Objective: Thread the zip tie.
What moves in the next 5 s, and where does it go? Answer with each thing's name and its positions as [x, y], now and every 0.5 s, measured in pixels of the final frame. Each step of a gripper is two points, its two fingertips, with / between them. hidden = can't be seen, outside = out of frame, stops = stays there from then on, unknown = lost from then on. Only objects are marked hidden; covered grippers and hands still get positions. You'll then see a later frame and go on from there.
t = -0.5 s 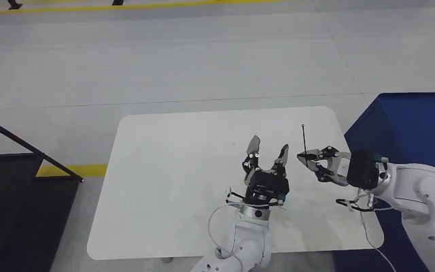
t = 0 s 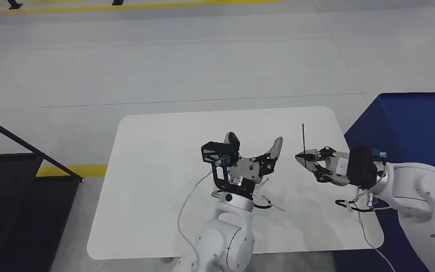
black zip tie: [304, 145] [303, 148] [302, 151] [301, 155] [296, 156] [296, 151] [298, 146] [295, 149] [294, 150] [296, 150] [298, 150]
robot's left gripper: [232, 133]/[286, 139] [260, 151]/[305, 157] [287, 145]/[295, 146] [293, 150]/[298, 151] [286, 151]/[303, 156] [274, 152]/[292, 162] [274, 163]/[325, 198] [294, 158]/[313, 169] [301, 159]/[304, 161] [299, 163]/[304, 166] [301, 164]/[304, 165]
robot's right gripper: [294, 158]/[294, 157] [293, 155]/[293, 154] [289, 159]/[289, 158] [287, 162]/[287, 161] [286, 166]/[286, 166] [291, 161]/[291, 161] [290, 157]/[290, 157] [288, 160]/[288, 160] stops

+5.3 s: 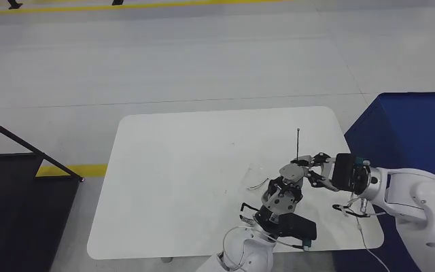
black zip tie: [298, 150] [302, 156] [307, 163] [308, 163] [307, 171] [299, 177] [266, 173] [251, 181] [249, 183] [248, 186] [247, 187]
robot's left gripper: [302, 164]/[302, 164] [307, 172]/[307, 172] [312, 181]/[312, 181] [313, 185]/[313, 186] [254, 142]/[284, 155] [191, 135]/[252, 148] stops
robot's right gripper: [289, 163]/[289, 163] [295, 153]/[296, 152] [299, 147]/[299, 146] [298, 147]/[298, 147] [296, 152]/[297, 151] [283, 158]/[283, 157] [263, 162]/[263, 162] [252, 174]/[253, 170] [258, 150]/[262, 140] [307, 137]/[307, 136] unknown

